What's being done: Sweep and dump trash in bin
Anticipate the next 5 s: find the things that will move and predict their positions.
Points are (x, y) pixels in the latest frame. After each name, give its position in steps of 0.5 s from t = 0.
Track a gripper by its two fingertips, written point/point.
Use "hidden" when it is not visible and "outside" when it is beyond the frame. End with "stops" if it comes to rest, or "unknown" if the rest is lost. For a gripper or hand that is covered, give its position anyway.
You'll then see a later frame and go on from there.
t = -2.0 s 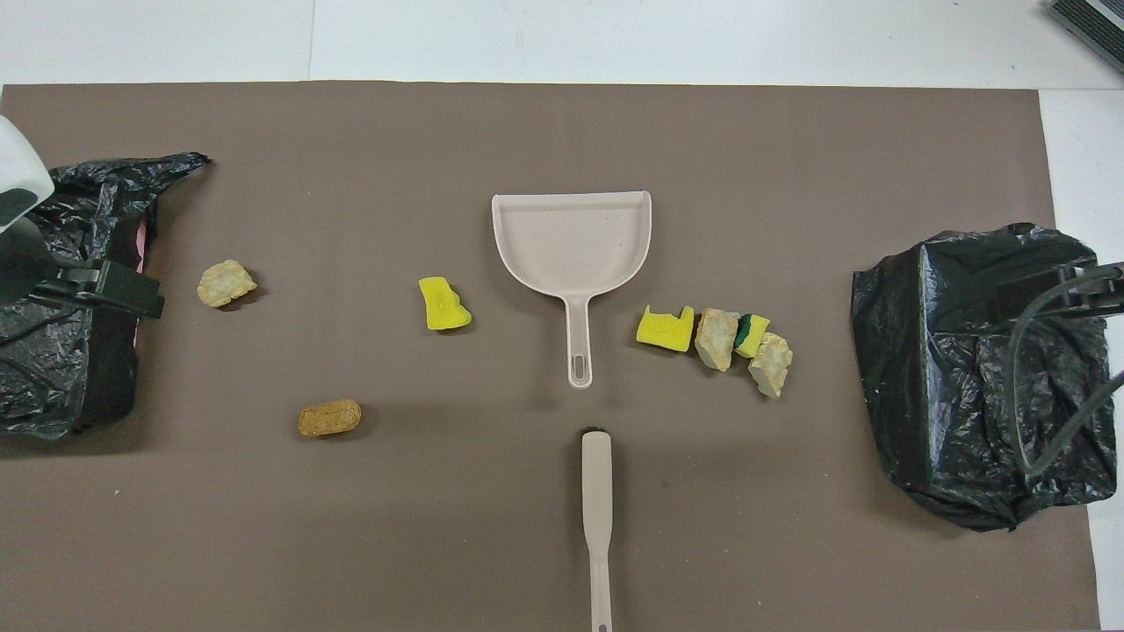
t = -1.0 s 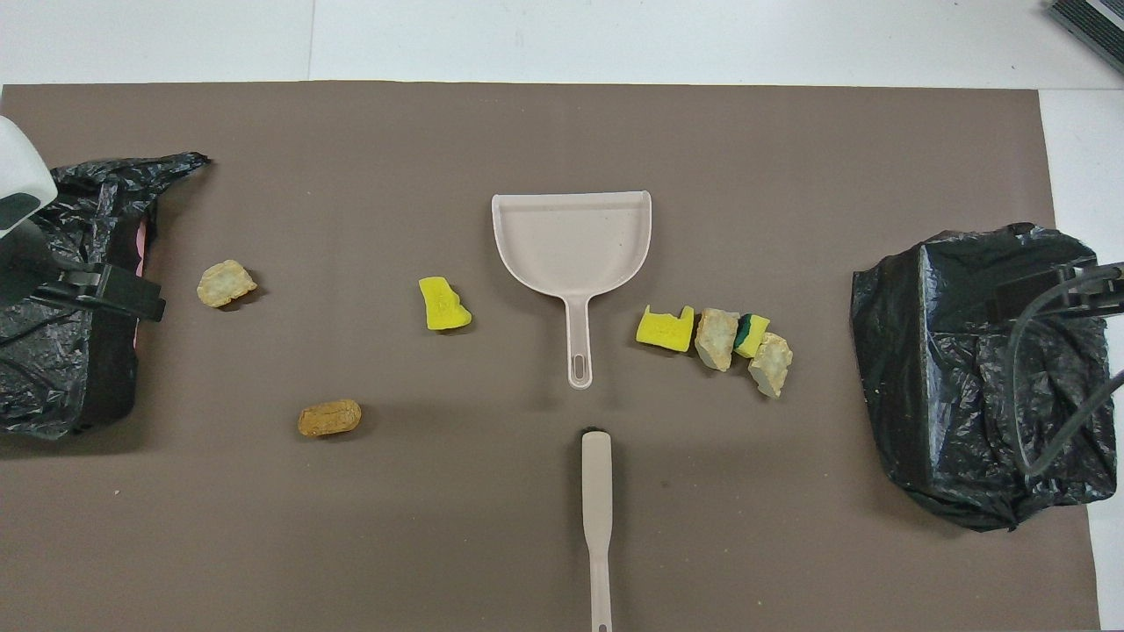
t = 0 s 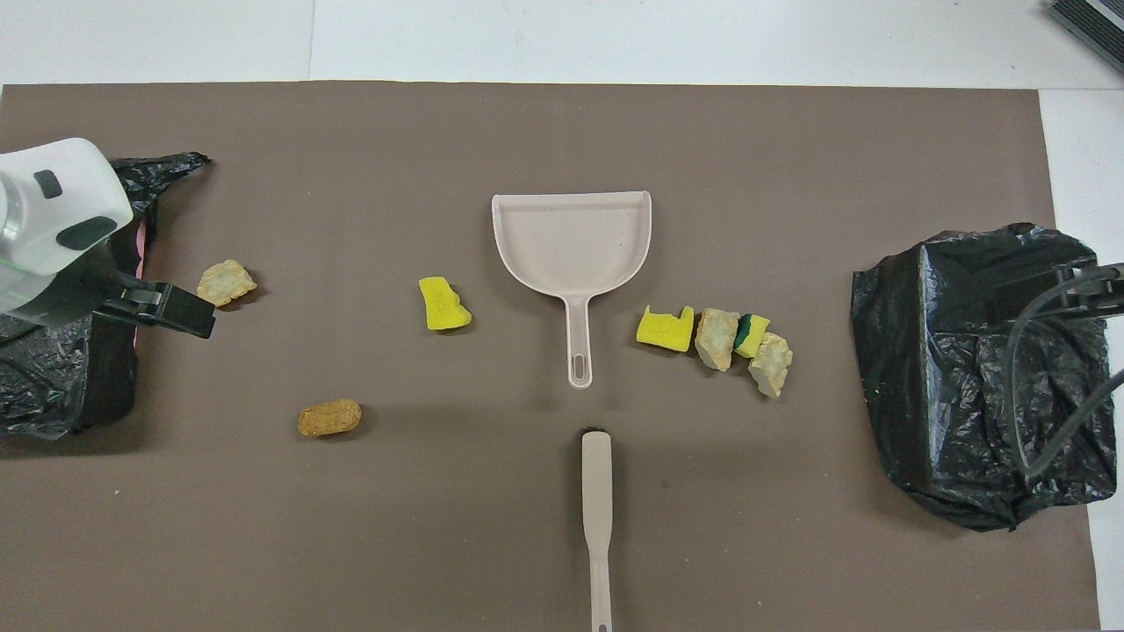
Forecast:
beige hand brush: (597, 530) (597, 530) (597, 530) (597, 530) (597, 530) (597, 530) (597, 530) (597, 530) (583, 526) (557, 518) (475, 446)
robot's left gripper: (201, 325)/(112, 309) (256, 339)/(166, 325) (357, 375)/(270, 365) (490, 430)/(410, 426) (567, 530)/(489, 516) (630, 570)/(558, 565) (637, 573)/(571, 574) (627, 577)/(573, 578) (614, 581)/(580, 581) (587, 577)/(568, 578) (497, 489)/(478, 493)
robot's right gripper: (1095, 304)/(994, 311) (1095, 305)/(993, 311) (1096, 307)/(994, 313) (1098, 318)/(996, 324) (1093, 339)/(993, 345) (1092, 342)/(993, 348) (1092, 343)/(992, 349) (1092, 343)/(993, 349) (1092, 343)/(993, 349) (1092, 344)/(992, 349) (1072, 343)/(972, 350)

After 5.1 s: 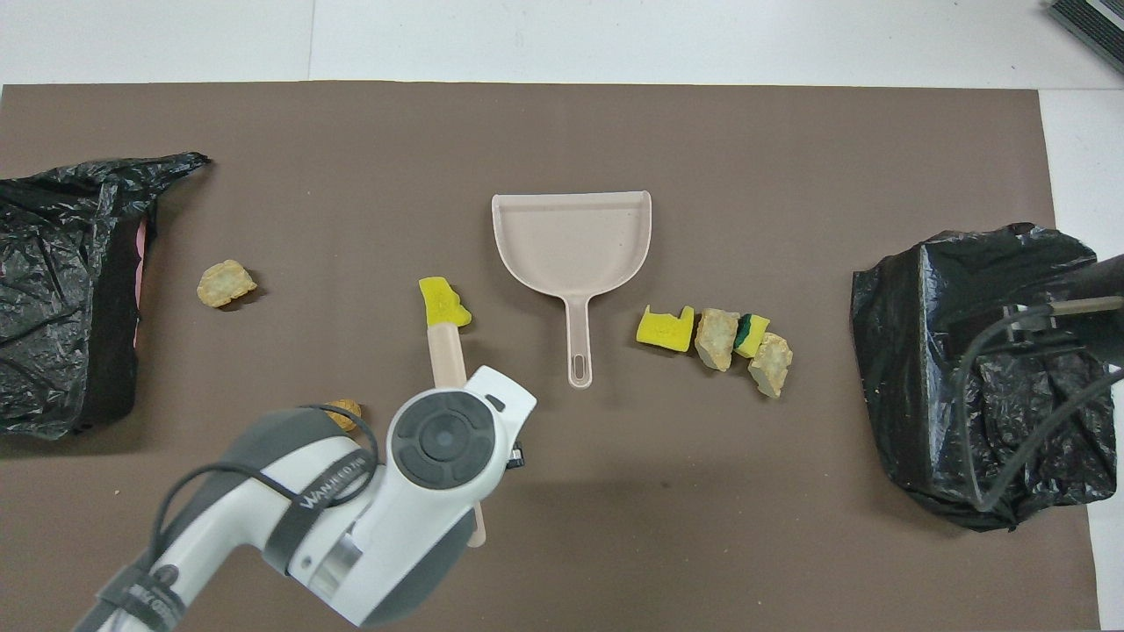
beige dustpan: (573, 263) (573, 263) (573, 263) (573, 263) (570, 264) (563, 265) (588, 230) (603, 279) (583, 335) (556, 359) (543, 357)
beige hand brush: (458, 430) (343, 327) (229, 264) (172, 292) (230, 328) (312, 348) (360, 365) (335, 389) (296, 435) (308, 461) (356, 427)
pale tan food lump: (225, 283) hidden hidden (231, 283) (274, 290) (358, 308) (406, 322) (417, 327) stops
brown nugget: (328, 418) (328, 418) (328, 418) (328, 418) (328, 418) (328, 418) (328, 418) hidden hidden (341, 413) (375, 393)
robot's left gripper: (475, 468)/(456, 472) (359, 363)/(339, 366) (242, 301)/(223, 304) (171, 333)/(152, 334) (234, 370)/(215, 369) (314, 385)/(297, 383) (385, 408)/(368, 407) (354, 422)/(335, 426) (308, 459)/(289, 470) (337, 499)/(319, 510) (387, 458)/(369, 465)
robot's right gripper: (1049, 342)/(950, 347) (864, 302)/(778, 305) (700, 298)/(628, 297) (609, 320)/(543, 323) (605, 335)/(547, 338) (580, 342)/(559, 342) (635, 302)/(615, 310) (704, 324)/(694, 343) (689, 343)/(686, 366) (647, 372)/(643, 394) (639, 368)/(634, 390)

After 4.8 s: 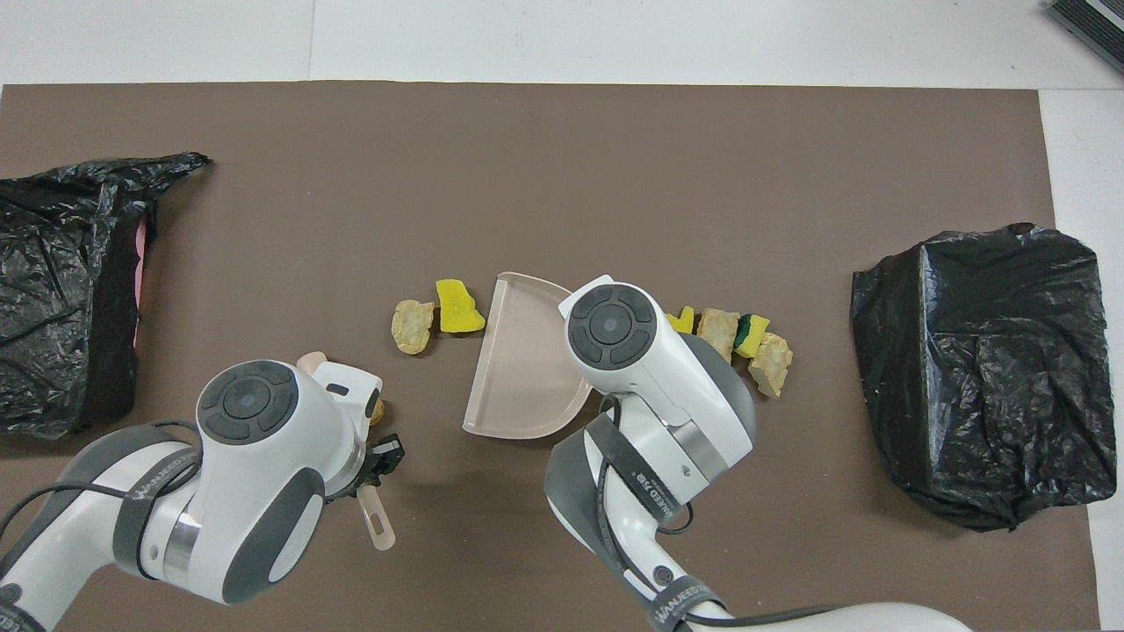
beige dustpan: (544, 360) (542, 353) (541, 349) (541, 347) (541, 344) (538, 342) (600, 303) (774, 283) (999, 319) (1113, 361) (1110, 386)
beige hand brush: (346, 448) (371, 397) (355, 372) (379, 380) (477, 416) (417, 380) (374, 365) (407, 406) (480, 475) (492, 484) (492, 485)
pale tan food lump: (413, 327) (418, 320) (420, 318) (440, 322) (538, 370) (542, 377) (600, 344) (765, 331) (994, 375) (1113, 410) (1088, 425)
yellow sponge piece: (458, 307) (457, 304) (457, 302) (470, 304) (550, 307) (547, 300) (608, 255) (773, 233) (990, 273) (1103, 315) (1062, 340)
brown nugget: (360, 407) (397, 373) (413, 358) (435, 363) (569, 341) (563, 347) (622, 314) (794, 298) (1020, 338) (1121, 370) (1103, 383)
robot's left gripper: (371, 478)/(353, 487) (402, 426)/(385, 431) (347, 398)/(329, 401) (380, 411)/(362, 412) (481, 455)/(464, 453) (457, 433)/(440, 433) (369, 397)/(351, 400) (413, 433)/(394, 436) (497, 513)/(479, 516) (505, 510)/(467, 517) (455, 419)/(388, 431)
robot's right gripper: (640, 370)/(636, 392) (638, 368)/(633, 389) (639, 368)/(633, 389) (638, 368)/(633, 389) (638, 369)/(631, 390) (638, 369)/(631, 390) (675, 344)/(666, 364) (884, 321)/(872, 344) outside outside outside

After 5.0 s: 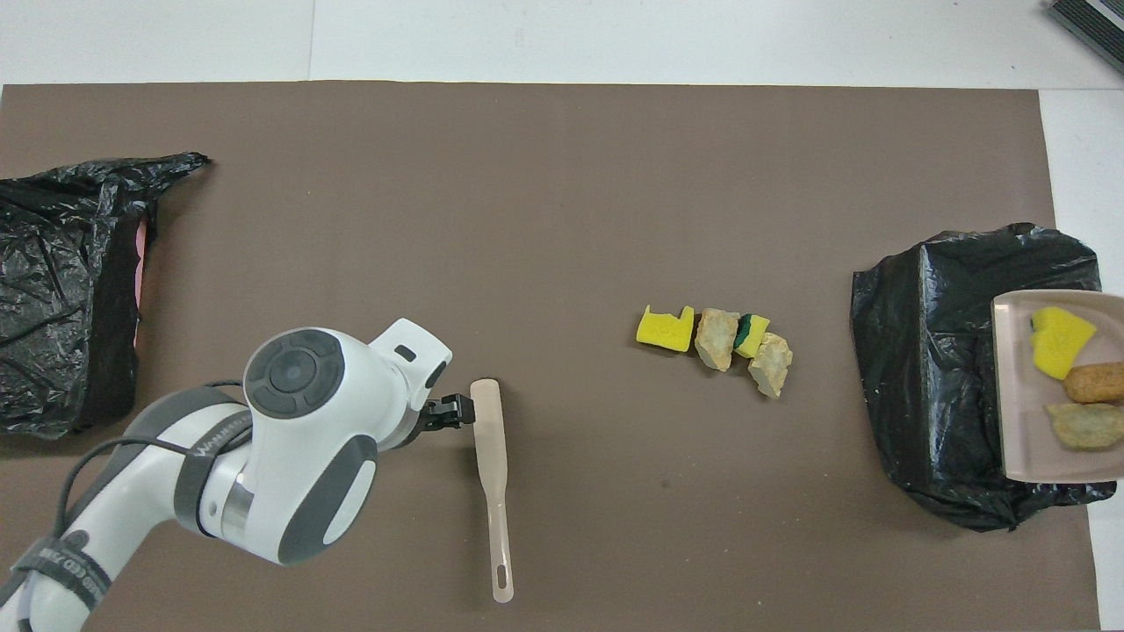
beige dustpan: (1110, 386) (1092, 397) (1092, 407) (1117, 446) (1113, 476) (951, 388) (800, 300) (663, 230) (555, 215) (515, 229) (513, 235)
pale tan food lump: (1087, 425) (991, 432) (994, 456) (996, 458) (996, 458) (996, 458) hidden (996, 458) stops
yellow sponge piece: (1061, 341) (991, 344) (987, 353) (987, 374) (1006, 374) (1006, 374) hidden (1006, 374) stops
brown nugget: (1103, 383) (989, 383) (990, 395) (990, 411) (990, 411) (990, 411) hidden (990, 411) stops
robot's left gripper: (454, 418)/(387, 429) (380, 341)/(310, 351) (250, 319)/(176, 322) (146, 309)/(54, 305) (100, 315)/(0, 309) (101, 315)/(1, 308) (114, 303)/(16, 296) (118, 304)/(20, 296) (133, 304)/(36, 295) (143, 304)/(49, 294) (156, 304)/(63, 292)
robot's right gripper: outside outside outside outside outside outside (908, 384)/(886, 403) (715, 327)/(690, 336) (561, 293)/(538, 295) (535, 309)/(513, 311) (548, 303)/(501, 306)

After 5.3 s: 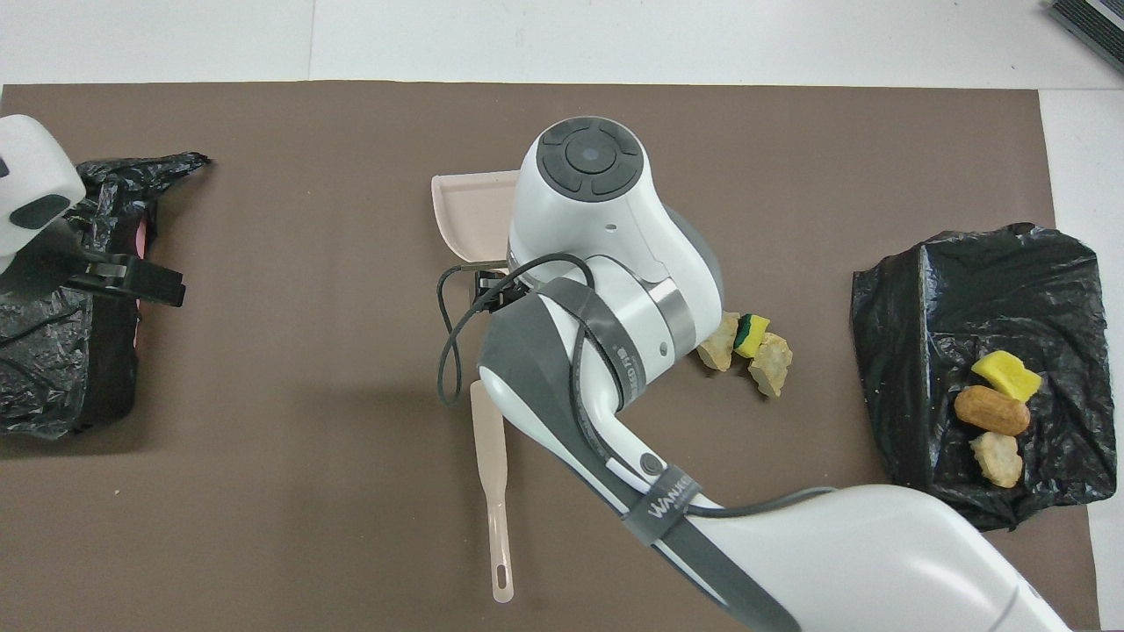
beige dustpan: (513, 235) (513, 235) (513, 235) (513, 235) (513, 235) (513, 235) (513, 235) (511, 232) (499, 199) (496, 204) (499, 256)
beige hand brush: (492, 485) (492, 485) (492, 485) (492, 485) (489, 486) (485, 488) (495, 495) (568, 493) (728, 445) (836, 396) (819, 387)
robot's left gripper: (170, 294)/(79, 283) (299, 269)/(223, 250) (401, 282)/(335, 258) (474, 282)/(407, 264) (524, 298)/(458, 285) (552, 306)/(489, 300) (542, 309)/(497, 307) (530, 305)/(509, 307) (481, 269)/(460, 265) (428, 268)/(413, 253) (395, 270)/(392, 249)
robot's right gripper: (569, 311)/(497, 313) (574, 443)/(493, 457) (545, 537)/(472, 559) (533, 537)/(467, 557) (524, 524)/(467, 547) (509, 527)/(492, 535) (526, 534)/(508, 542) (599, 547)/(580, 556) (744, 515)/(723, 524) (892, 430)/(870, 434) (832, 421)/(812, 422)

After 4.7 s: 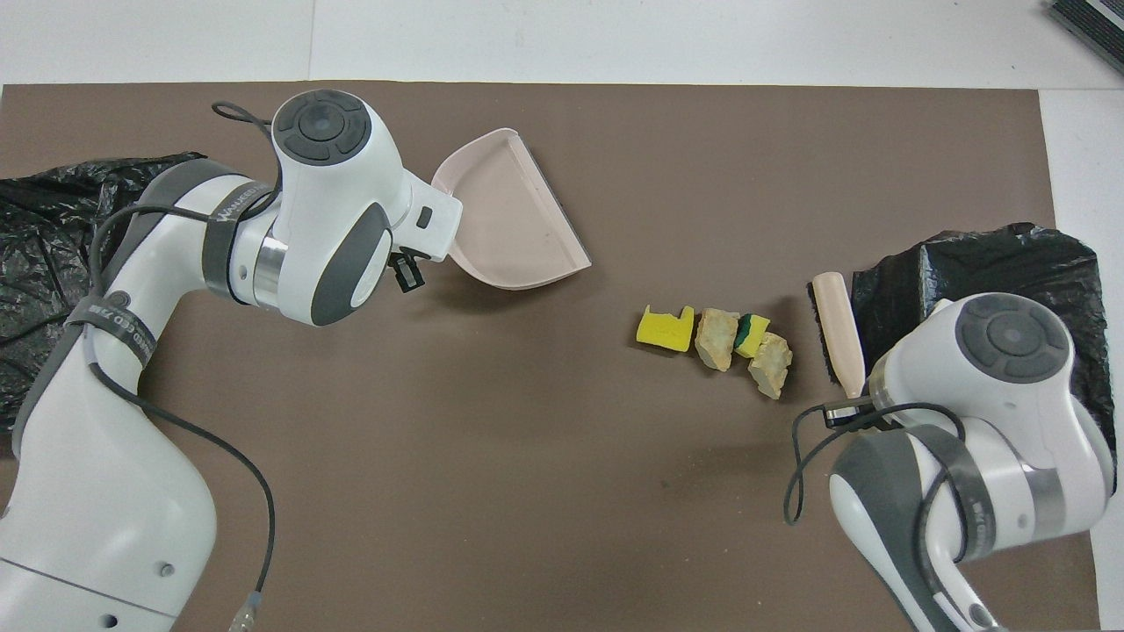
beige dustpan: (495, 218) (502, 286) (523, 335) (534, 351) (525, 342) (522, 311) (480, 285) (381, 245) (236, 230) (83, 245) (3, 263)
beige hand brush: (854, 381) (790, 391) (743, 395) (650, 399) (592, 386) (642, 372) (723, 360) (633, 471) (603, 509) (588, 520) (571, 521)
notched yellow sponge piece: (666, 328) (666, 328) (629, 313) (561, 299) (531, 305) (508, 281) (464, 260) (366, 216) (223, 200) (84, 216) hidden
ridged beige dumpling: (715, 337) (713, 335) (678, 327) (617, 293) (582, 279) (560, 250) (512, 225) (417, 176) (276, 160) (119, 172) (3, 195)
yellow and green sponge piece: (752, 334) (748, 335) (708, 335) (608, 325) (555, 332) (539, 301) (496, 276) (398, 232) (255, 216) (101, 233) (0, 256)
pale beige dumpling: (769, 363) (761, 369) (711, 372) (617, 369) (569, 367) (566, 341) (524, 316) (426, 280) (283, 270) (127, 286) (11, 309)
robot's left gripper: (407, 267)/(397, 248) (405, 294)/(405, 273) (428, 349)/(427, 327) (443, 364)/(442, 342) (444, 358)/(443, 336) (428, 337)/(425, 316) (387, 320)/(382, 299) (275, 275)/(273, 252) (113, 262)/(112, 237) outside outside
robot's right gripper: (873, 420)/(852, 422) (808, 429)/(788, 429) (751, 435)/(733, 435) (657, 443)/(640, 441) (595, 434)/(577, 432) (650, 427)/(629, 427) (743, 394)/(724, 399) (657, 509)/(637, 512) (619, 558)/(599, 561) (600, 570)/(580, 571) (584, 572)/(565, 572)

